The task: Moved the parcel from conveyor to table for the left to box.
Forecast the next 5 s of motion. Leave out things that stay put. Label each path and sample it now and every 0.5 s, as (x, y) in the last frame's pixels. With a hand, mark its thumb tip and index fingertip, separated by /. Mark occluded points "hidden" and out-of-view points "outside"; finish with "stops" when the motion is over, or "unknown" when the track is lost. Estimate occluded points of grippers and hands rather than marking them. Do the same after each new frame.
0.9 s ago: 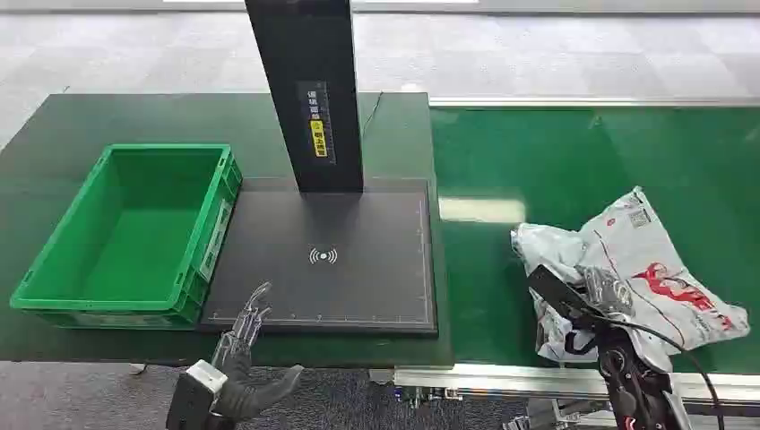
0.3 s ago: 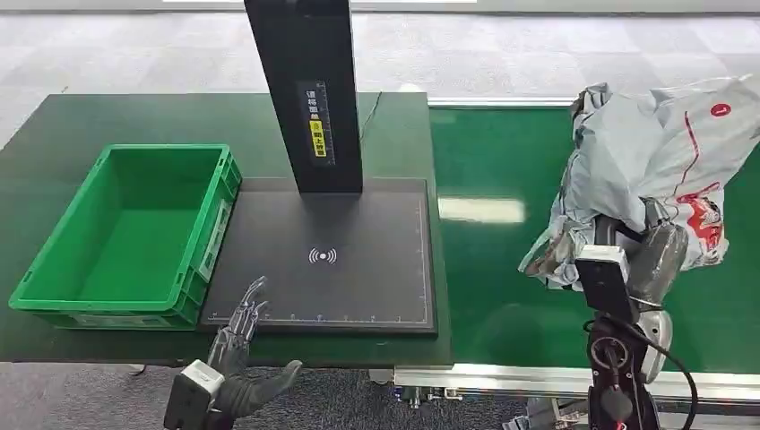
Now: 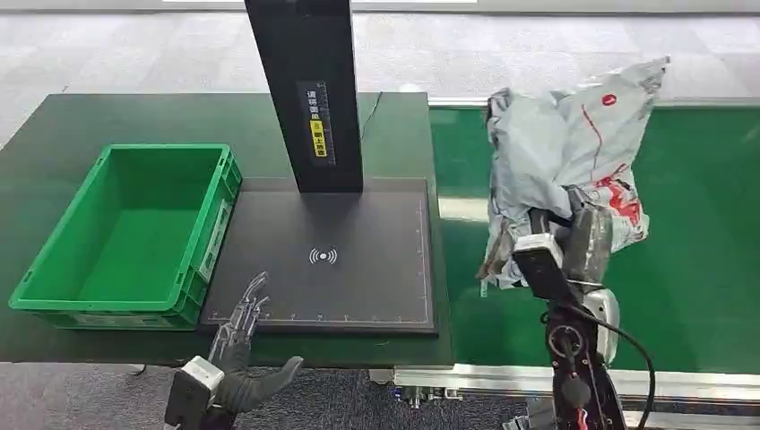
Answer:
white plastic parcel bag: (570, 177) (460, 186) (352, 232) (349, 232) (357, 245) (361, 247) (369, 257) (378, 273) (378, 273) (377, 274) (374, 281)
left robot hand: (299, 359)/(266, 273) (303, 355)/(270, 270) (308, 358)/(275, 272) (308, 358)/(275, 272) (296, 352)/(264, 268) (296, 352)/(262, 268) (195, 324)/(121, 261) (120, 320)/(2, 274) (255, 338)/(206, 278) (359, 352)/(366, 283) (342, 346)/(348, 299)
right robot hand: (537, 213)/(566, 195) (448, 221)/(464, 197) (357, 265)/(361, 233) (355, 261)/(336, 220) (361, 268)/(338, 200) (361, 268)/(337, 200) (373, 271)/(404, 179) (541, 284)/(575, 227) (537, 275)/(569, 224) (533, 269)/(565, 222) (535, 273)/(564, 226)

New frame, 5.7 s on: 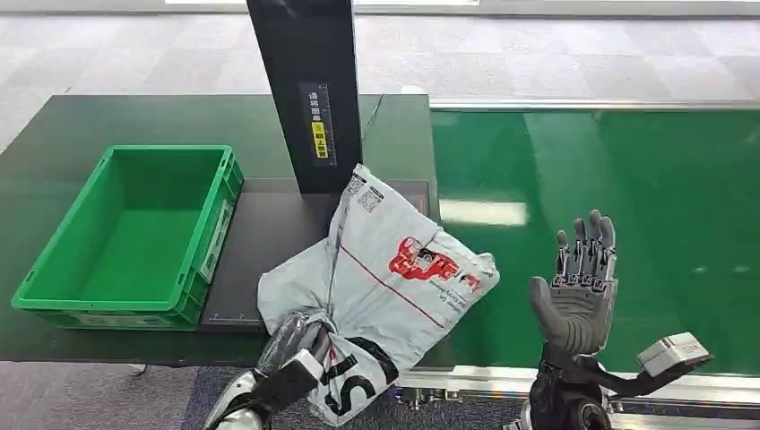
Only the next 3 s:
white plastic parcel bag: (369, 290) (256, 256) (133, 191) (80, 170) (100, 195) (111, 201) (113, 200)
left robot hand: (318, 339)/(323, 321) (184, 297)/(188, 280) (51, 271)/(50, 252) (26, 216)/(19, 203) (66, 212)/(50, 196) (91, 208)/(57, 176) (117, 224)/(34, 159)

